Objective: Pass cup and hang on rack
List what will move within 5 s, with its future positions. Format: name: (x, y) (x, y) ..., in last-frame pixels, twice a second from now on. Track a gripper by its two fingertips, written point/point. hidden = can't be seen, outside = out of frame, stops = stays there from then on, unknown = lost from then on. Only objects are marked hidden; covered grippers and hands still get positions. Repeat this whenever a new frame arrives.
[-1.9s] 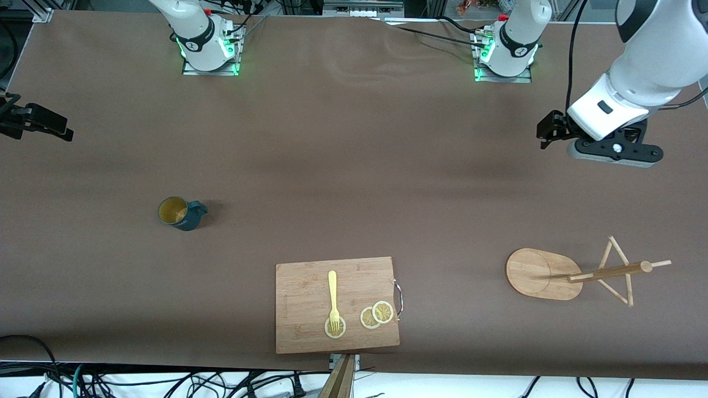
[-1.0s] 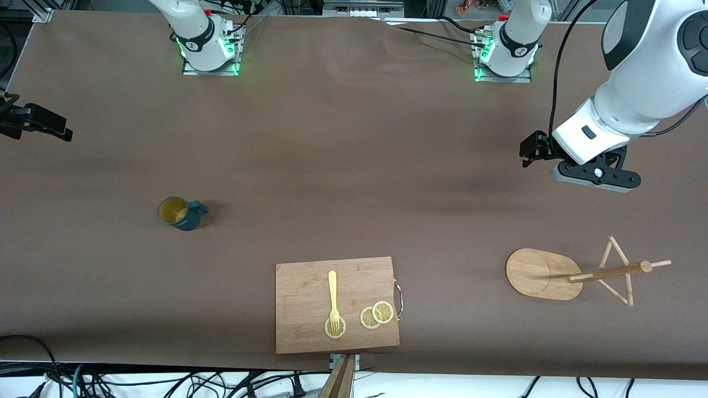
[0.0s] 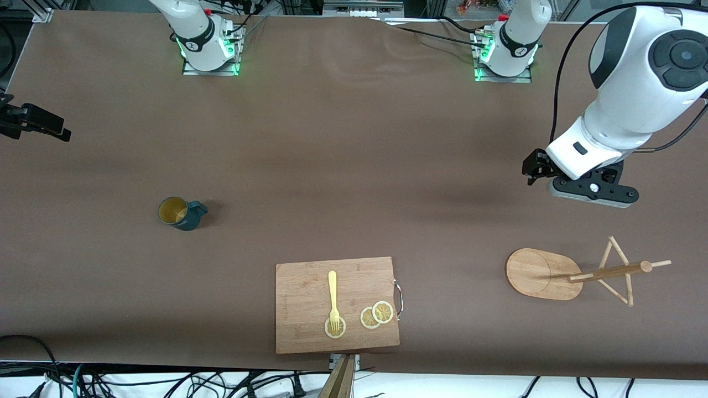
robot's left gripper: (531, 180)/(575, 188) (547, 187)/(593, 194) (539, 184)/(584, 191) (537, 184)/(582, 191) (537, 183)/(581, 191) (537, 183)/(581, 191) (538, 177)/(582, 184) (547, 163)/(592, 170) (553, 165)/(599, 170) (563, 167)/(608, 171) (559, 163)/(605, 168)
robot's right gripper: (21, 135)/(67, 137) (27, 142)/(72, 145) (48, 160)/(90, 162) (81, 197)/(119, 198) (118, 224)/(152, 224) (134, 235)/(166, 235) (145, 231)/(175, 231) (138, 230)/(169, 228) (144, 216)/(174, 213) (150, 212)/(176, 210) (164, 211)/(167, 211)

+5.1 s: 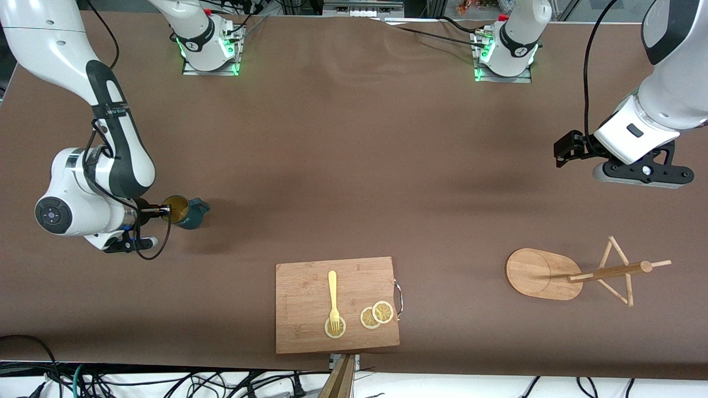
teal mug with yellow interior: (186, 212) (198, 220) (257, 219) (328, 209) (375, 199) (388, 194) (395, 191) (402, 188) stops
robot's left gripper: (559, 163)/(604, 167) (557, 162)/(602, 167) (554, 161)/(599, 167) (561, 161)/(606, 165) (578, 189)/(621, 190) (573, 192)/(616, 194) (551, 187)/(593, 192) (541, 187)/(581, 193) (514, 168)/(542, 194) (480, 183)/(484, 218) (460, 194)/(452, 224)
robot's right gripper: (165, 211)/(166, 211) (175, 220)/(176, 220) (230, 220)/(231, 220) (307, 204)/(309, 204) (362, 190)/(364, 190) (387, 179)/(388, 180) (391, 174)/(394, 175) (378, 173)/(402, 180) (335, 191)/(368, 195) (275, 223)/(310, 222) (216, 238)/(253, 237)

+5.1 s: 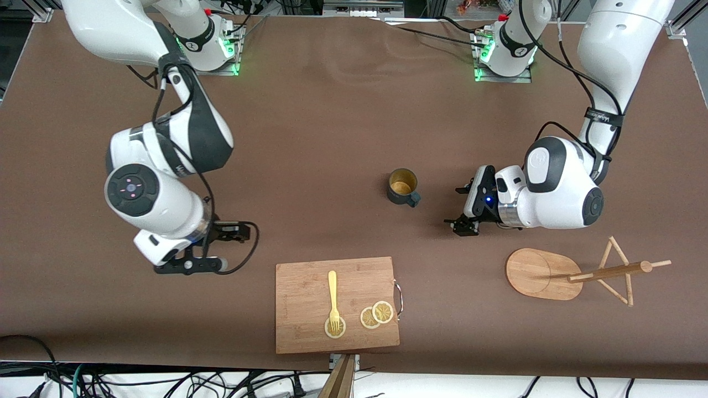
teal mug with yellow interior: (404, 187) (404, 187) (411, 184) (418, 180) (426, 177) (463, 169) (509, 167) (527, 177) (533, 181) (550, 181) (576, 180)
robot's left gripper: (456, 193)/(446, 222) (428, 183)/(417, 208) (418, 186)/(410, 206) (416, 191)/(414, 197) (432, 182)/(430, 188) (456, 173)/(454, 179) (515, 163)/(514, 170) (530, 166)/(528, 172) (531, 168)/(530, 173) (550, 166)/(547, 170) (583, 158)/(579, 161)
robot's right gripper: (201, 241)/(239, 239) (135, 239)/(175, 236) (81, 215)/(125, 214) (2, 181)/(54, 181) (12, 173)/(62, 169) (27, 164)/(72, 160) stops

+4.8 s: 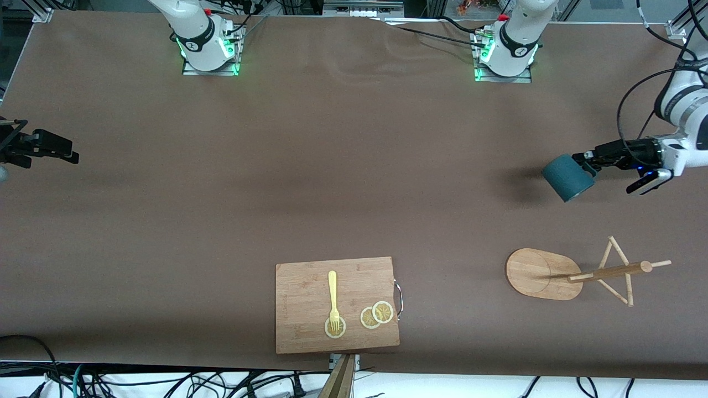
teal mug with yellow interior: (570, 177) (590, 187) (600, 205) (609, 225) (613, 238) (609, 242) stops
robot's left gripper: (572, 159)/(568, 163) (601, 165)/(596, 166) (616, 186)/(611, 185) (624, 207)/(619, 205) (627, 220)/(621, 218) (622, 226)/(616, 222) (634, 229)/(616, 217) (625, 209)/(639, 201) (609, 198)/(649, 197) (552, 192)/(593, 198) (546, 183)/(591, 191)

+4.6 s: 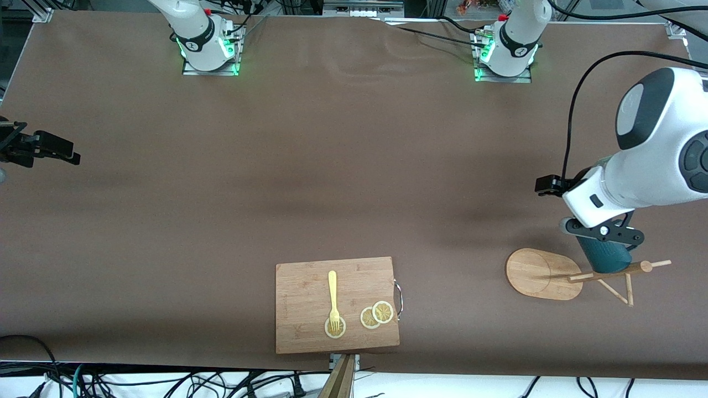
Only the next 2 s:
robot's left gripper: (543, 191)/(584, 198) (551, 174)/(598, 183) (587, 161)/(632, 169) stops

